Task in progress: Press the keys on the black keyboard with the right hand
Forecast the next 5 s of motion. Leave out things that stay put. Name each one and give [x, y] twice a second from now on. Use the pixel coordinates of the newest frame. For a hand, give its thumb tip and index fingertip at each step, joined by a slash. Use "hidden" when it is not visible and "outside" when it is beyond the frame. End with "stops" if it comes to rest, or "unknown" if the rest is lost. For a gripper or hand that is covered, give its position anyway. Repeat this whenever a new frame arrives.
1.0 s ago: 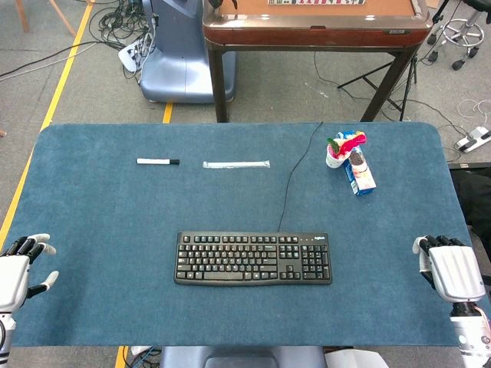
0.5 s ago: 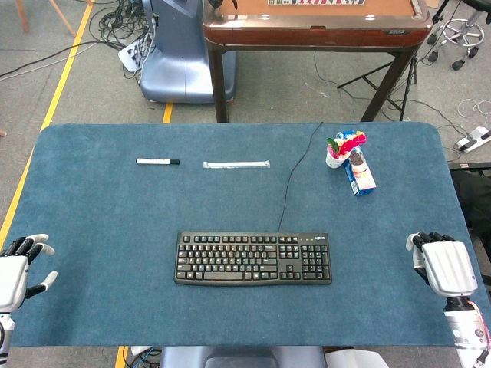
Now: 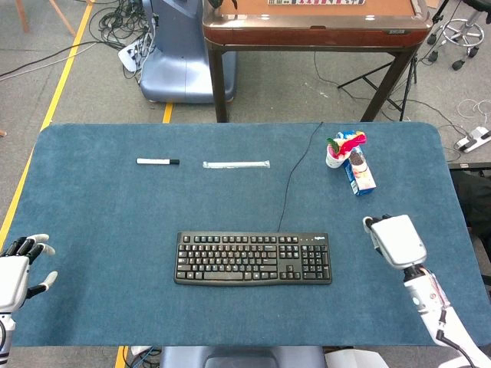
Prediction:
left robot hand: [56, 273]/[54, 253] [51, 271]/[48, 252] [48, 271]/[44, 252] [44, 271]/[41, 252] [38, 270]/[34, 251] [34, 269]/[29, 251] [34, 269]/[29, 251] [34, 269]/[29, 251] [36, 270]/[32, 251] [41, 270]/[38, 251] [47, 270]/[44, 251]
right robot hand: [380, 245]/[367, 231] [334, 239]/[321, 225] [309, 243]/[295, 230] [297, 247]/[283, 236] [290, 250]/[276, 240] [283, 255]/[269, 246] [280, 255]/[266, 248] [279, 256]/[266, 248] [282, 253]/[267, 243] [310, 247]/[297, 233] [367, 247]/[355, 228]

